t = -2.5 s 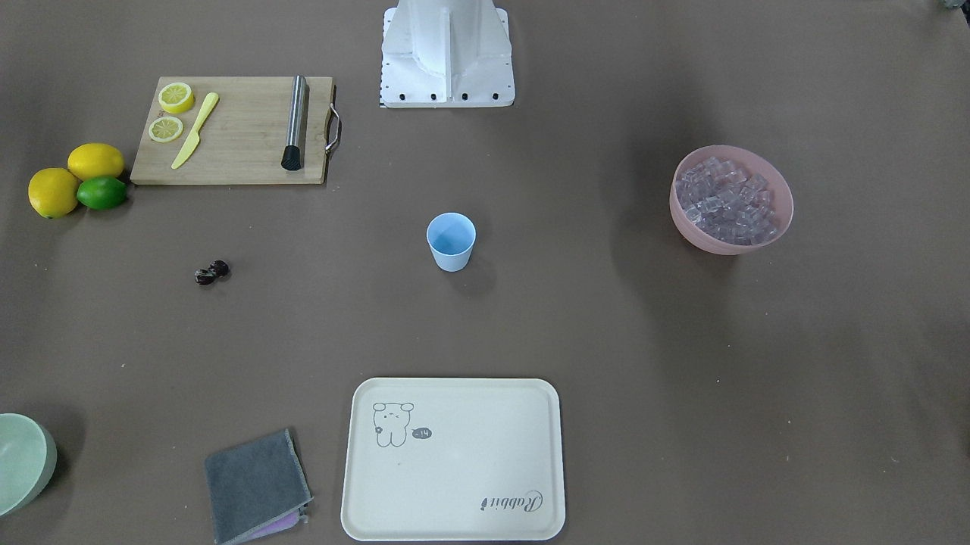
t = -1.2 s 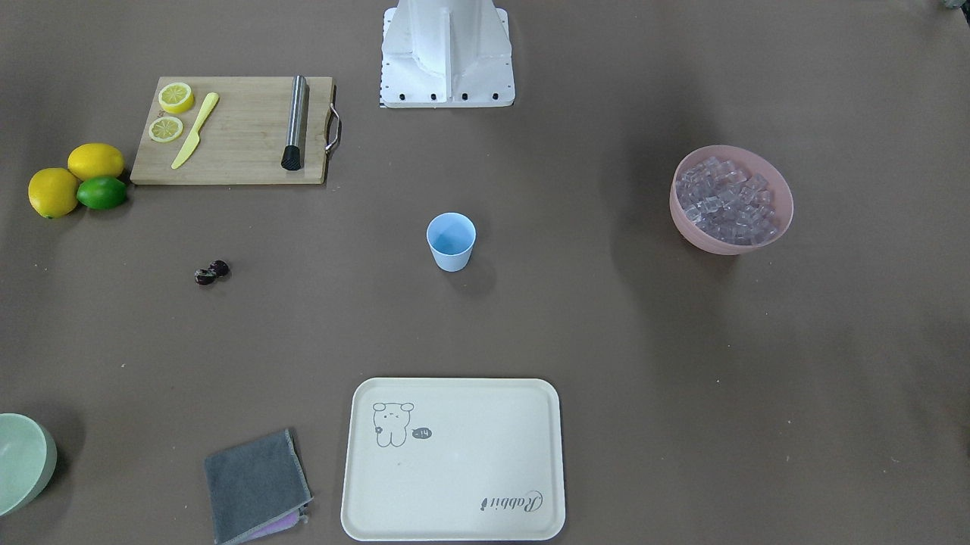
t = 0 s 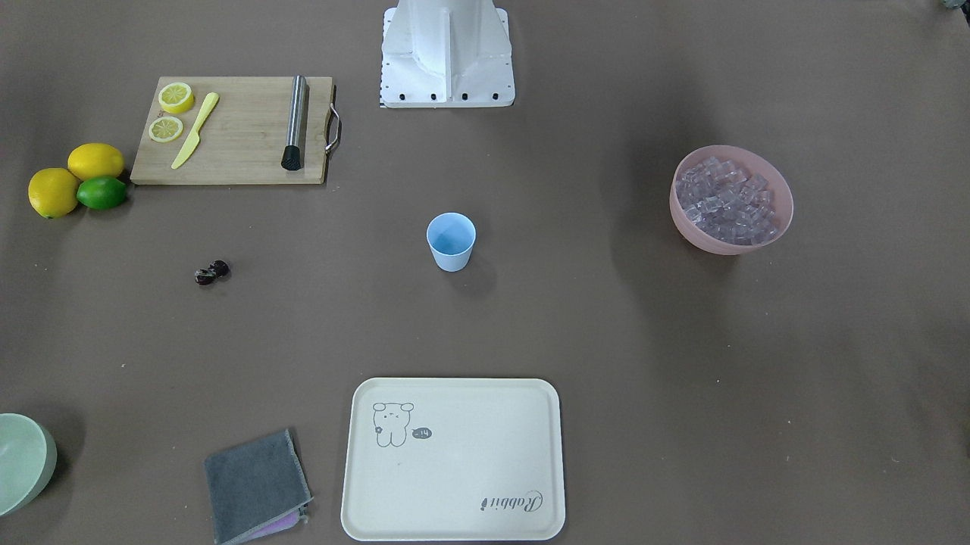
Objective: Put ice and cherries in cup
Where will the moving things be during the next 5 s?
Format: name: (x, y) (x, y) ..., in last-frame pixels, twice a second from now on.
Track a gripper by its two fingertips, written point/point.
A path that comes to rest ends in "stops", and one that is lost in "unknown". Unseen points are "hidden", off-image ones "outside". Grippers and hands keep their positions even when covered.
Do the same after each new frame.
robot's left gripper: outside outside outside outside outside outside outside outside outside outside outside/(960, 183)

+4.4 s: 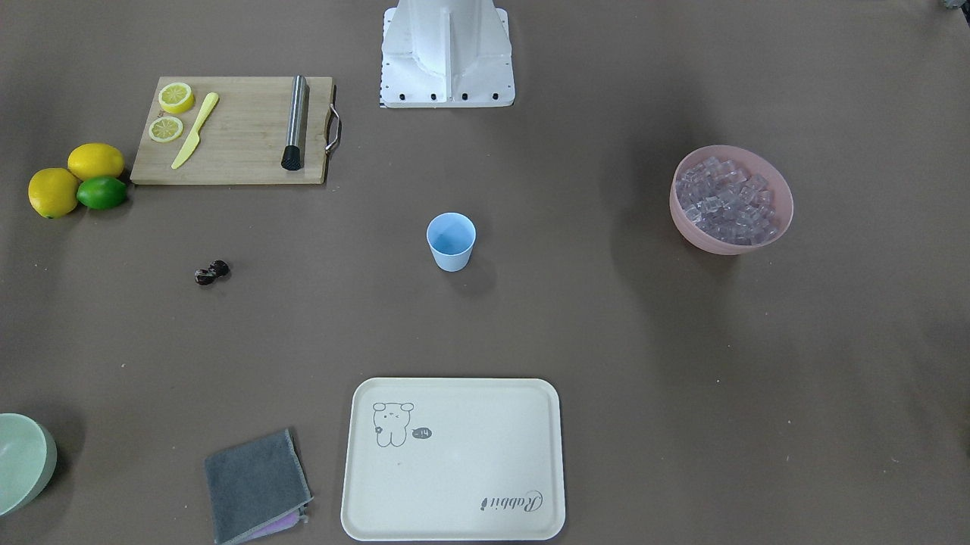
robot's left gripper: outside outside/(968, 181) outside/(913, 189) (884, 237)/(827, 202) (796, 244)/(748, 205) (743, 236)/(707, 200) (728, 225)/(699, 193) (722, 220)/(694, 189) (716, 220)/(689, 188) stops

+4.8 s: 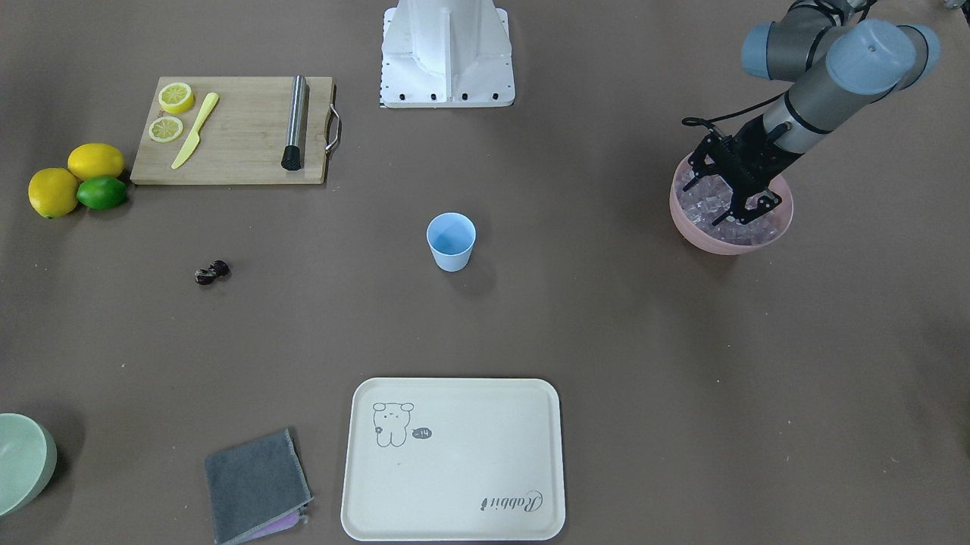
clear ice cube: (690, 209) (689, 208) (689, 208) (690, 207) (696, 203) (702, 193) (638, 190) (554, 190) (490, 193) (476, 205) (462, 218)
robot's left gripper: (713, 222)/(687, 191) (709, 222)/(685, 194) (703, 222)/(681, 195) (698, 215)/(687, 201) (704, 210)/(695, 199) (714, 197)/(704, 186) (659, 207)/(648, 195) (552, 200)/(540, 189) (483, 197)/(471, 187) (468, 207)/(456, 197) (465, 223)/(453, 213)

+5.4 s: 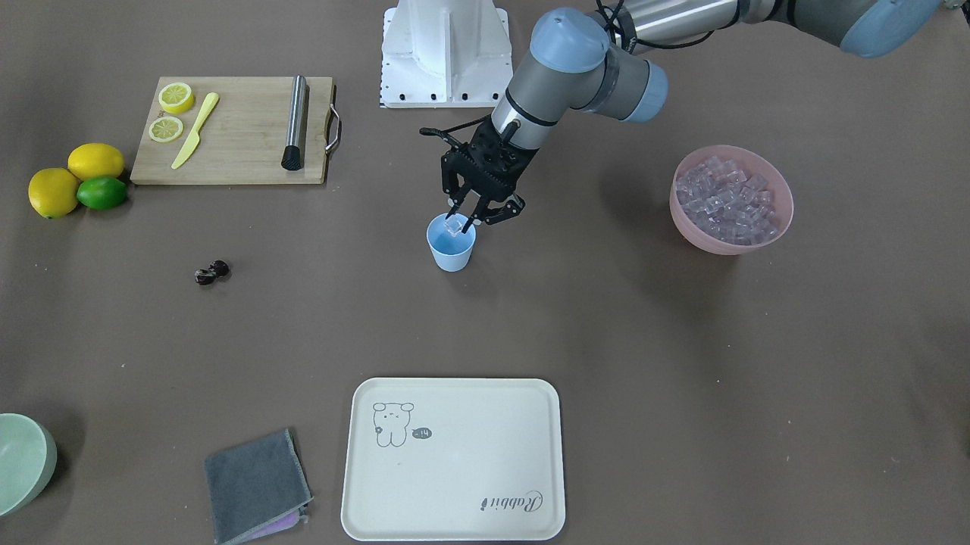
robot's left gripper: (463, 229)/(451, 219) (473, 234)/(451, 218) (490, 236)/(444, 202) (563, 226)/(510, 194) (715, 220)/(654, 195) (835, 212)/(773, 191) (823, 212)/(764, 184) (780, 211)/(730, 178) (745, 208)/(707, 179) (733, 215)/(700, 188) (721, 214)/(689, 186)

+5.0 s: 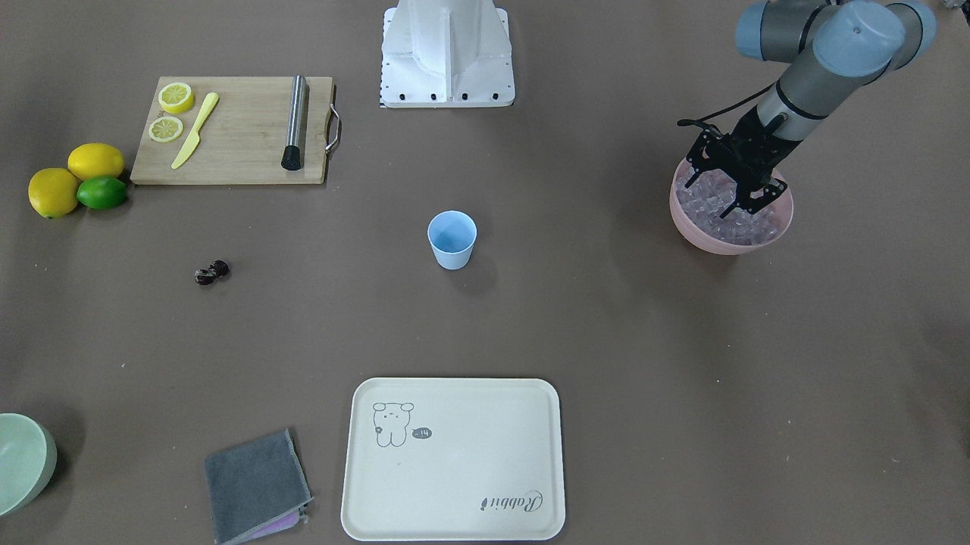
clear ice cube: (703, 204) (703, 204) (703, 204) (703, 204) (703, 204) (698, 201) (694, 198) (697, 194) (711, 188) (686, 189) (618, 196)
robot's left gripper: (721, 215)/(689, 187) (721, 215)/(694, 189) (722, 220)/(694, 194) (719, 218)/(692, 191) (718, 218)/(690, 189) (711, 215)/(685, 187) (701, 206)/(687, 191) (701, 196)/(693, 186) (725, 187)/(716, 177) (710, 189)/(699, 179) (615, 200)/(603, 189)

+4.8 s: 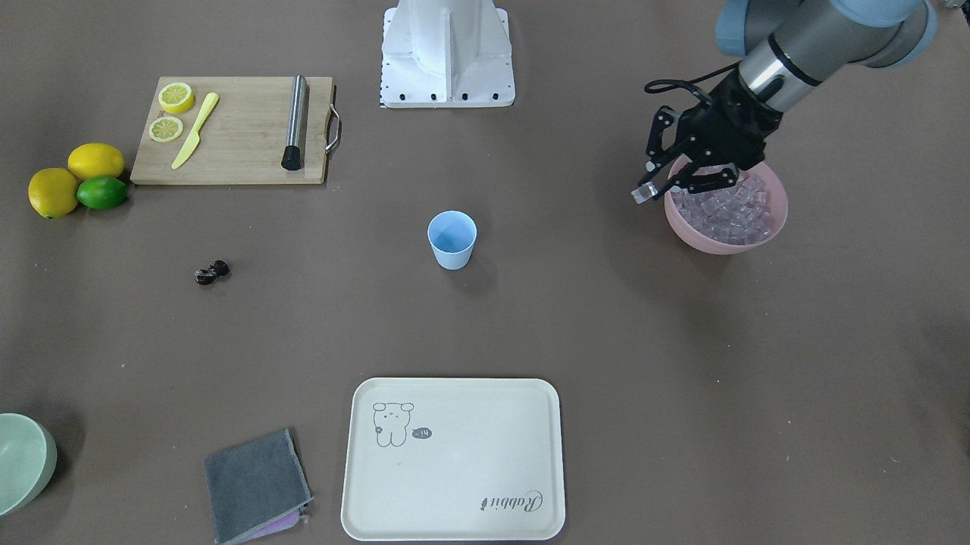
clear ice cube: (641, 194) (578, 199) (515, 205) (452, 210) (448, 208) (450, 219) (456, 237) stops
robot's left gripper: (659, 195)/(647, 185) (550, 210)/(538, 201) (484, 219)/(472, 211) (462, 212)/(450, 204) (457, 208)/(445, 201) (460, 211)/(446, 202) (472, 218)/(440, 198) (507, 221)/(465, 196) (635, 211)/(582, 182) (722, 191)/(670, 170) (758, 185)/(705, 172)

